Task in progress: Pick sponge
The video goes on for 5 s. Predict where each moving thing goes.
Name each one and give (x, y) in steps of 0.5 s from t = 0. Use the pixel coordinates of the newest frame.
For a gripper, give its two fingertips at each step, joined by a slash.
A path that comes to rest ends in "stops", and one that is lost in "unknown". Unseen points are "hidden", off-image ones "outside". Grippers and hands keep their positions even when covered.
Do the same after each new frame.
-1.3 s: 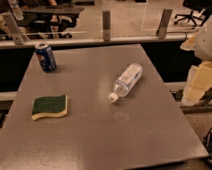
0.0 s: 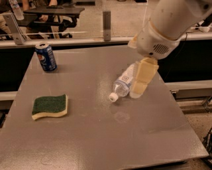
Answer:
green and yellow sponge: (50, 107) (50, 107) (50, 107) (50, 107) (50, 107) (50, 107) (50, 107) (50, 106) (49, 100) (47, 93) (43, 87)
robot gripper with yellow fingers: (135, 96)/(130, 45) (109, 103)/(105, 55) (85, 108)/(84, 61) (73, 112)/(73, 67) (64, 117)/(65, 73) (59, 122)/(60, 78) (56, 125)/(58, 82) (55, 118)/(57, 93) (55, 110)/(56, 90) (55, 103)/(54, 82) (53, 97)/(51, 74)

